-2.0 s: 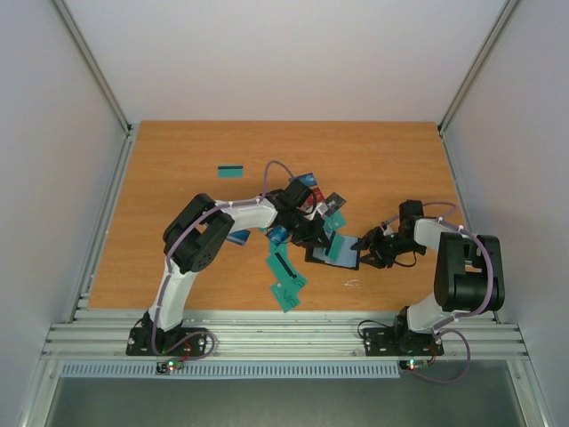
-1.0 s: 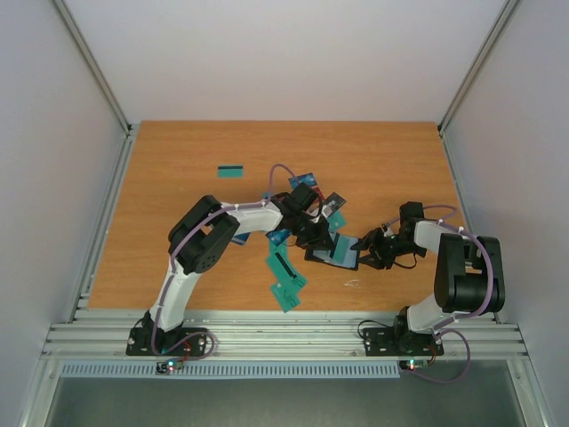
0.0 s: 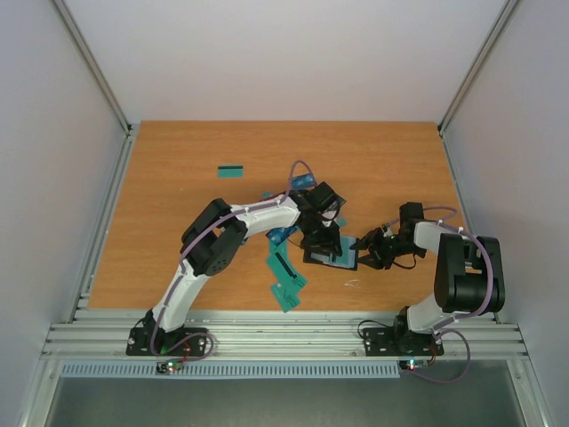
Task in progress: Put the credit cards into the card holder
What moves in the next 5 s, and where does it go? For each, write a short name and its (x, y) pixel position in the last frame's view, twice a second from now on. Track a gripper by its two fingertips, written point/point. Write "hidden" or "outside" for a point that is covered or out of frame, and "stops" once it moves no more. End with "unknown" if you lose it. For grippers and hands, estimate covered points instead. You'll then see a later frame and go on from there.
robot's left gripper: (333, 255)/(341, 255) (330, 253)/(342, 254) (331, 252)/(342, 255) (334, 255)/(346, 259) (324, 247)/(332, 249) (334, 248)/(334, 248) (335, 251)/(335, 251) (337, 251)/(337, 251) (337, 251)/(337, 251) (333, 246)/(333, 246) (310, 240)/(310, 240)
robot's right gripper: (350, 250)/(358, 258) (349, 250)/(357, 258) (349, 249)/(356, 257) (351, 246)/(362, 255) (354, 242)/(368, 250) (352, 238)/(364, 245) (351, 238)/(362, 246) (349, 241)/(359, 249) (344, 243)/(353, 249) (334, 247)/(343, 251) (314, 244)/(324, 247)

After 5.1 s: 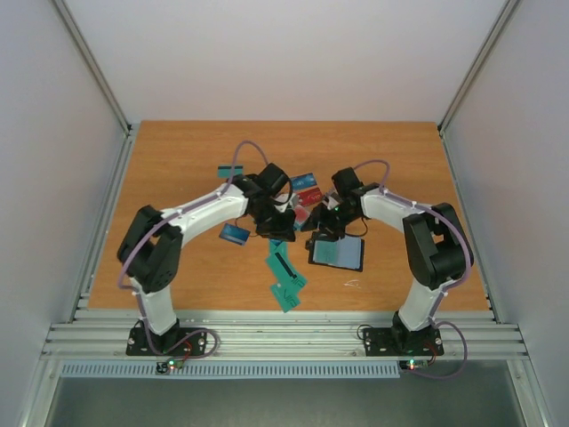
teal VIP card: (285, 297) (285, 297) (286, 297) (289, 297) (290, 296) (291, 296) (295, 294) (300, 291) stops
robot's left gripper: (294, 239)/(294, 239) (262, 269)/(266, 269) (270, 282)/(276, 284) (275, 287)/(281, 289) (276, 287)/(282, 290) (275, 284)/(282, 287) (287, 293)/(293, 297) (281, 290)/(289, 294) (281, 288)/(289, 291) (286, 288)/(293, 291) (286, 289)/(294, 291)
robot's right gripper: (302, 233)/(312, 236) (295, 260)/(306, 260) (301, 302)/(314, 300) (294, 318)/(308, 315) (288, 315)/(303, 315) (290, 313)/(304, 313) (289, 312)/(301, 314) (295, 302)/(307, 304) (314, 286)/(329, 285) (305, 290)/(319, 288) (301, 295)/(314, 292)

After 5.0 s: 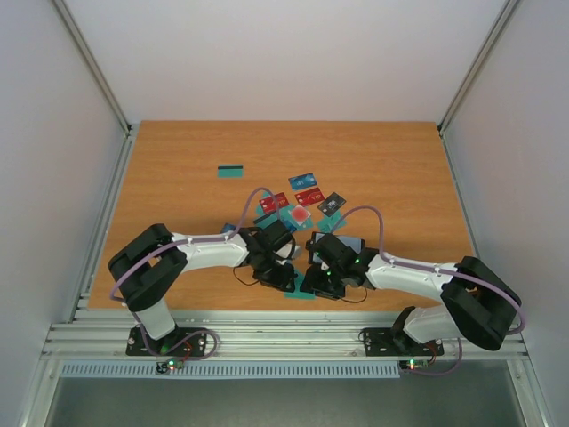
teal VIP card: (300, 291) (300, 304) (305, 309) (305, 309) (306, 309) (322, 309) (348, 284) (345, 203) (336, 148) (328, 122) (323, 122)
robot's left gripper: (286, 288)/(294, 291) (291, 295)/(298, 298) (293, 299)/(300, 302) (295, 299)/(301, 302) (293, 299)/(300, 301) (293, 297)/(300, 301) (286, 282)/(294, 286) (276, 205)/(290, 206) (290, 143)/(298, 135) (307, 127)/(310, 121) (311, 123)/(312, 120)
robot's right gripper: (301, 294)/(314, 292) (299, 320)/(311, 317) (305, 318)/(319, 315) (310, 318)/(324, 318) (310, 318)/(314, 319) (321, 320)/(322, 320) (354, 305)/(354, 305) (343, 215)/(343, 215) (332, 148)/(332, 148) (323, 138)/(323, 138) (318, 138)/(318, 138)

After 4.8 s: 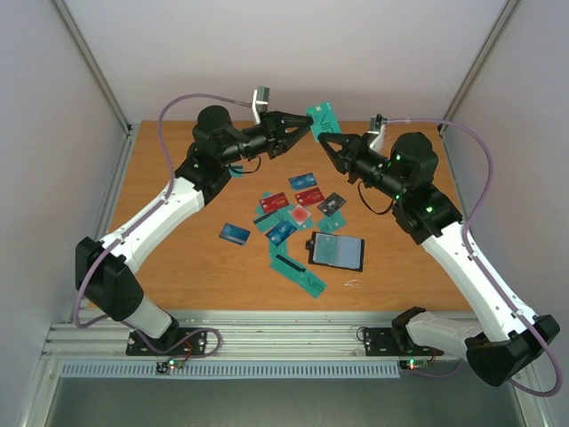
teal VIP card: (324, 122) (320, 122) (321, 180) (324, 239) (327, 247) (329, 251) (330, 253) (332, 252) (334, 249) stops
robot's left gripper: (310, 123)/(311, 119) (313, 122)/(313, 122) (315, 177)/(315, 177) (321, 238)/(321, 238) (326, 244)/(326, 244) (326, 246)/(326, 246) (328, 249)/(328, 249) (330, 247)/(330, 247) (332, 245)/(332, 245) stops
robot's right gripper: (320, 138)/(320, 138) (316, 140)/(320, 142) (356, 192)/(372, 197) (354, 239)/(369, 244) (352, 245)/(366, 250) (351, 245)/(366, 250) stops

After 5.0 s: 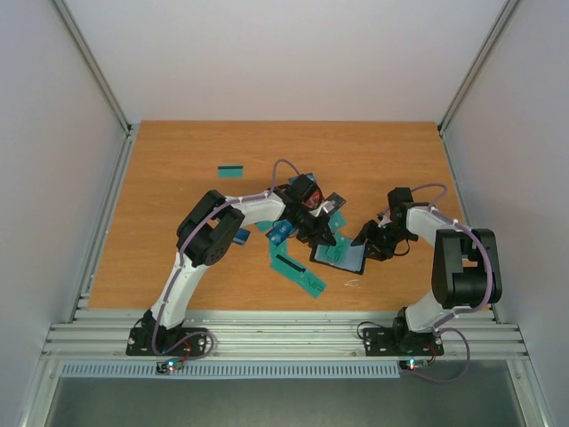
black card holder: (339, 254) (339, 253) (340, 252) (340, 252) (340, 251) (340, 249) (335, 246) (332, 242) stops
teal card with black stripe: (328, 252) (328, 251) (329, 248) (329, 248) (330, 248) (331, 245) (326, 241) (323, 237) stops
robot's left gripper: (335, 244)/(335, 244) (337, 245)/(337, 245) (339, 246)/(339, 246) (340, 246)/(340, 246) (342, 245)/(342, 245) (346, 246)/(346, 246) (337, 245)/(349, 246) (332, 241)/(349, 244) (331, 237)/(353, 246) (332, 237)/(351, 247) (336, 240)/(353, 253)
robot's right gripper: (351, 248)/(363, 253) (351, 248)/(363, 253) (353, 253)/(362, 256) (363, 261)/(366, 262) (365, 265)/(365, 265) (364, 264)/(364, 264) (360, 262)/(360, 262) (358, 259)/(358, 259) (357, 256)/(357, 256) (357, 252)/(357, 252) (355, 251)/(355, 251)

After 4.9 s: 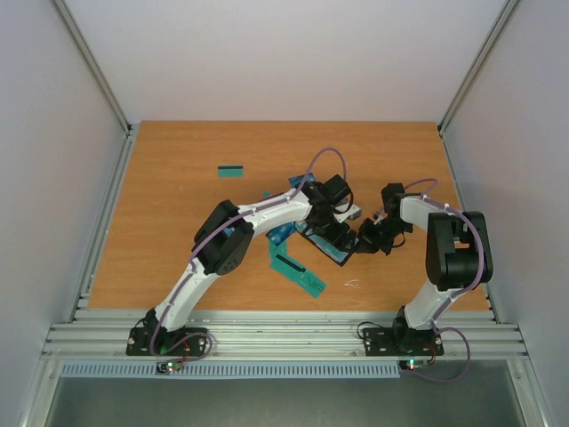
black card holder: (329, 239) (332, 249) (332, 254) (332, 255) (332, 255) (332, 255) (332, 255) (331, 255) (330, 254) (328, 254) (349, 256)
teal card with black stripe: (320, 233) (321, 248) (321, 253) (321, 254) (321, 254) (321, 254) (321, 254) (321, 254) (320, 253) (317, 252) (339, 254)
teal VIP card: (334, 244) (340, 251) (340, 255) (341, 255) (341, 255) (341, 255) (341, 255) (341, 255) (339, 253) (333, 252) (340, 253)
robot's left gripper: (336, 240)/(353, 252) (336, 249)/(355, 257) (329, 256)/(355, 264) (324, 246)/(335, 252) (327, 255)/(330, 256) (333, 256)/(333, 256) (333, 257)/(333, 257) (333, 256)/(333, 256) (332, 255)/(332, 255) (338, 252)/(338, 252) (324, 238)/(329, 239)
robot's right gripper: (355, 251)/(355, 251) (357, 246)/(357, 246) (362, 241)/(362, 241) (352, 250)/(355, 251) (349, 252)/(354, 254) (349, 254)/(354, 257) (347, 251)/(352, 254) (347, 252)/(349, 253) (345, 254)/(346, 255) (343, 253)/(343, 253) (360, 251)/(360, 251)

